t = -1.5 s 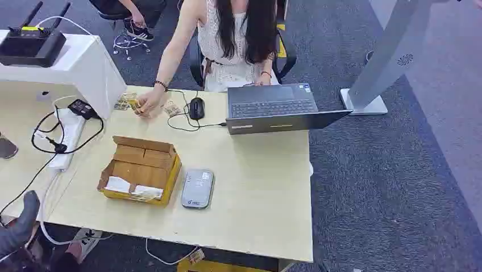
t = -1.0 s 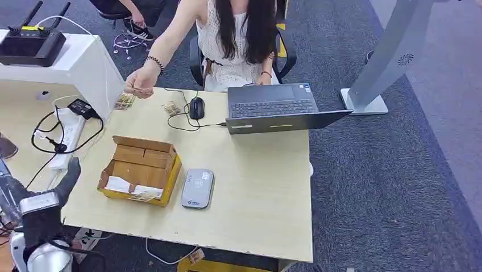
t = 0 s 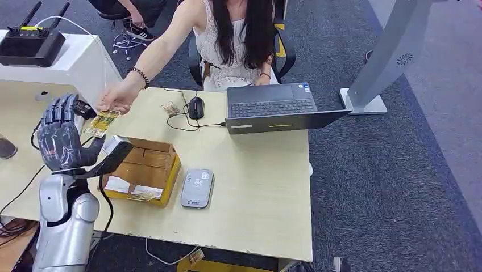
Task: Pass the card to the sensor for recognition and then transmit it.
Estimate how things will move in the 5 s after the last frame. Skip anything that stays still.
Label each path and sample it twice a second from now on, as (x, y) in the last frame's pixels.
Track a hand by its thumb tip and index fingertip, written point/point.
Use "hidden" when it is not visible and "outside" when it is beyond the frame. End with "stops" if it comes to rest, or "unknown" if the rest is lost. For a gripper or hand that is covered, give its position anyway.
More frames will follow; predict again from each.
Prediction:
yellow printed card: (102, 123) (130, 129) (157, 136) (185, 142) (191, 153) (194, 163) (196, 173) (190, 146) (154, 92) (145, 79) hidden
left robot hand: (102, 136)/(76, 95) (128, 139)/(110, 109) (155, 142)/(145, 123) (182, 145)/(179, 137) (188, 155)/(187, 146) (190, 165)/(191, 155) (192, 175)/(194, 165) (186, 147)/(186, 137) (150, 95)/(146, 85) (144, 87)/(140, 70) (155, 107)/(149, 65)
human hand on the left: (101, 108)/(106, 114) (113, 108)/(118, 114) (125, 107)/(130, 114) (137, 107)/(142, 113) (139, 108)/(143, 114) (139, 108)/(144, 115) (139, 108)/(145, 115) (138, 106)/(143, 113) (135, 96)/(139, 104) (138, 88)/(141, 97) (140, 105)/(145, 111)

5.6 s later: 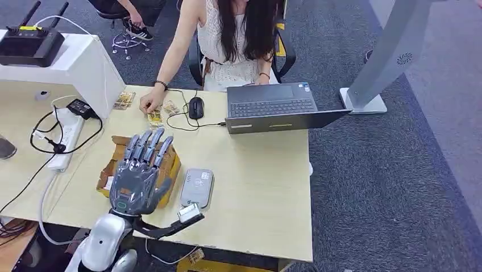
yellow printed card: hidden hidden (144, 197) (144, 197) (144, 197) (144, 197) (145, 198) (142, 199) (142, 186) (141, 164) (135, 120)
left robot hand: (169, 180)/(171, 137) (161, 200)/(161, 157) (152, 213)/(151, 170) (145, 215)/(143, 173) (142, 217)/(140, 175) (140, 216)/(139, 181) (139, 206)/(139, 195) (138, 202)/(138, 192) (137, 188)/(138, 177) (136, 165)/(137, 154) (131, 122)/(129, 110)

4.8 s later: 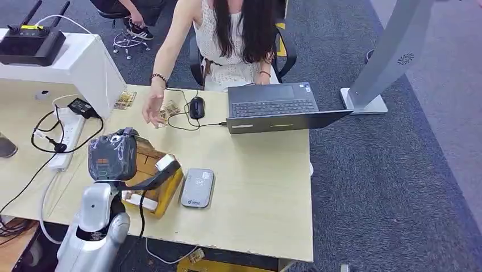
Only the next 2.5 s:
yellow printed card: (140, 143) (128, 86) (138, 100) (148, 113) (154, 119) (155, 119)
left robot hand: (136, 144)/(136, 133) (123, 89)/(119, 75) (97, 133)/(74, 107) (70, 178)/(29, 139) outside outside
human hand on the left: (160, 121)/(156, 127) (130, 93)/(130, 103) (138, 101)/(136, 107) (146, 109)/(141, 112) (151, 112)/(145, 113) (152, 112)/(146, 113)

